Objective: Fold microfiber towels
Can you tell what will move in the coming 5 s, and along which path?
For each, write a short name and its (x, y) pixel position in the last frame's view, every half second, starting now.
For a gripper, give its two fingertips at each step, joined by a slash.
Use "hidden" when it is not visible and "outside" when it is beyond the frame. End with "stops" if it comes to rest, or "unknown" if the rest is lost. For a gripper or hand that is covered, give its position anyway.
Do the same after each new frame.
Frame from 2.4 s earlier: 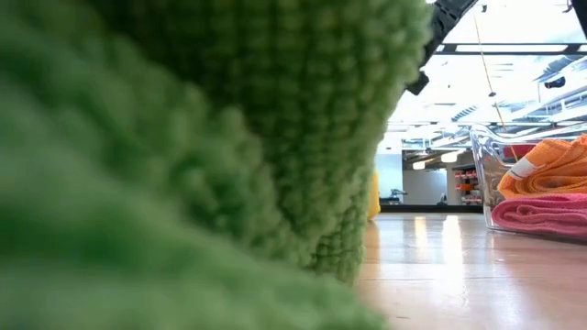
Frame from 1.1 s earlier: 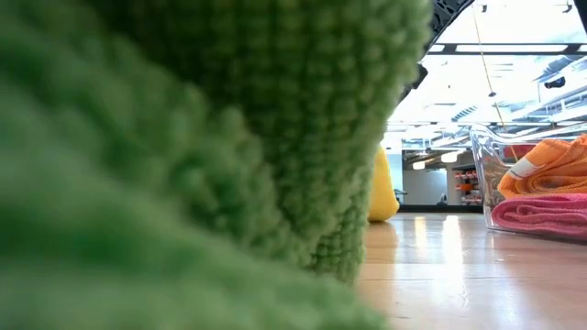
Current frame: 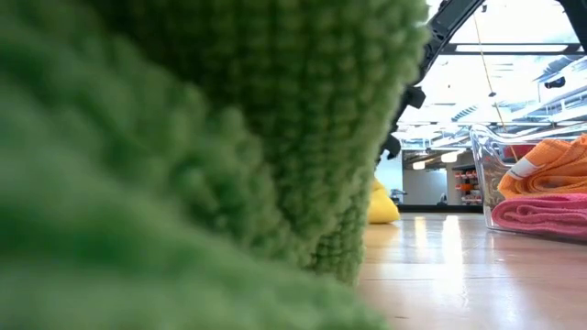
yellow microfiber towel: (343, 199) (341, 204) (341, 206) (341, 207) (341, 208) (341, 209) (341, 209) (340, 209) (339, 209) (329, 205) (322, 195)
robot's left gripper: (291, 221)/(291, 221) (291, 221)/(291, 221) (292, 220)/(292, 220) (291, 221)/(291, 221) (291, 221)/(291, 221) (291, 221)/(291, 221) (273, 204)/(273, 205) (300, 173)/(302, 171) (310, 201)/(323, 204) (299, 216)/(310, 214) (304, 218)/(306, 217)
robot's right gripper: (330, 197)/(330, 197) (325, 199)/(324, 199) (318, 195)/(314, 191) (303, 159)/(300, 160) (310, 181)/(308, 183) (332, 208)/(332, 206) (334, 210)/(335, 209) (331, 208)/(332, 205) (330, 207)/(331, 204) (330, 206)/(330, 204) (320, 171)/(322, 171)

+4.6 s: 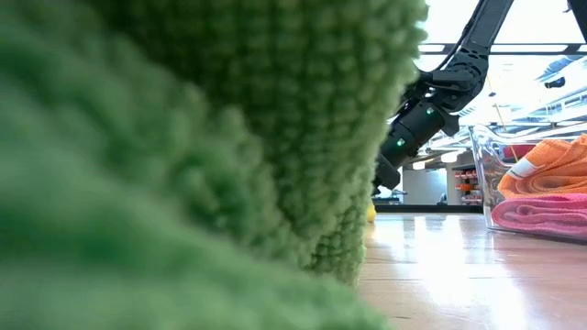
yellow microfiber towel: (327, 204) (321, 192) (320, 191) (322, 191) (338, 190) (351, 188) (392, 163) (440, 92) (519, 17) hidden hidden
robot's left gripper: (299, 217)/(309, 215) (306, 216)/(306, 215) (312, 200)/(313, 200) (307, 180)/(308, 179) (319, 163)/(320, 162) (324, 155)/(326, 154) (319, 163)/(323, 161) (314, 170)/(317, 169) (312, 173)/(315, 172) (308, 179)/(311, 177) (306, 179)/(309, 178)
robot's right gripper: (330, 206)/(329, 203) (320, 167)/(322, 168) (321, 173)/(320, 178) (320, 168)/(318, 176) (332, 174)/(328, 183) (334, 178)/(333, 182) (373, 156)/(371, 158) (404, 90)/(401, 94) outside outside outside

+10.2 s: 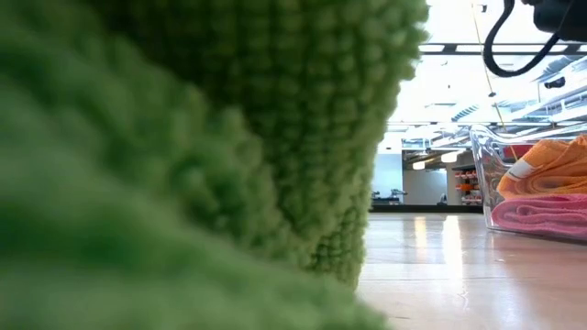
robot's left gripper: (306, 178)/(308, 179) (306, 178)/(308, 179) (306, 178)/(308, 179) (306, 178)/(308, 179) (297, 176)/(294, 174) (229, 190)/(219, 183) (179, 202)/(169, 192) (190, 206)/(189, 202) (222, 191)/(222, 191) (246, 151)/(247, 153) (259, 142)/(259, 145)
robot's right gripper: outside outside outside outside (535, 19)/(500, 77) (371, 60)/(368, 77) (331, 115)/(333, 124) (300, 112)/(303, 119) (281, 89)/(284, 96) (284, 100)/(285, 106) (290, 110)/(288, 113)

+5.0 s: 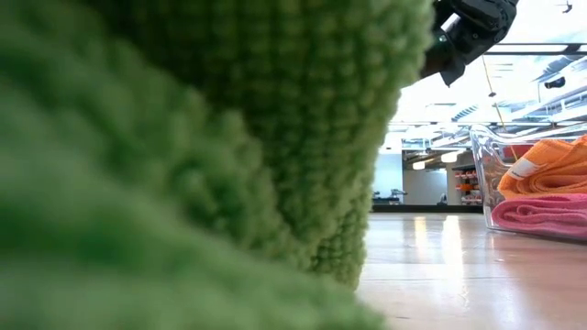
robot's left gripper: (259, 142)/(259, 145) (280, 123)/(280, 125) (271, 161)/(270, 162) (248, 157)/(246, 164) (233, 161)/(230, 166) (229, 163)/(226, 167) (228, 164)/(226, 167) (223, 158)/(220, 161) (250, 104)/(252, 103) (263, 105)/(269, 103) (253, 131)/(256, 132)
robot's right gripper: (290, 110)/(288, 113) (297, 124)/(300, 114) (318, 140)/(318, 138) (307, 126)/(299, 127) (296, 138)/(289, 138) (273, 185)/(265, 177) (264, 218)/(259, 210) (276, 144)/(275, 144) (293, 65)/(293, 65) (295, 44)/(295, 45) (296, 29)/(296, 29)

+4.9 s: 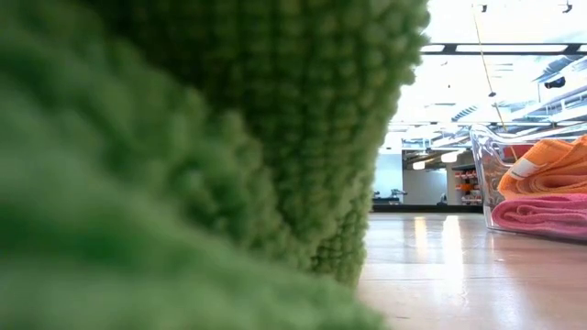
orange microfiber towel: hidden hidden hidden (353, 78) (362, 52) (352, 91) (335, 141) (320, 169) (306, 198) (303, 208) (303, 210)
robot's left gripper: (258, 117)/(262, 116) (235, 162)/(238, 168) (226, 146)/(225, 146) (194, 88)/(193, 87) (187, 36)/(185, 33) (180, 28)/(177, 23) (207, 130)/(205, 128) (194, 179)/(193, 178) (191, 205)/(191, 205) (186, 211)/(186, 210) (188, 186)/(186, 187)
robot's right gripper: (296, 32)/(296, 33) (298, 28)/(298, 29) (306, 35)/(306, 36) (335, 21)/(335, 22) outside outside (322, 113)/(321, 114) (306, 147)/(306, 147) (303, 146)/(304, 146) (310, 147)/(310, 153) (304, 170)/(309, 174)

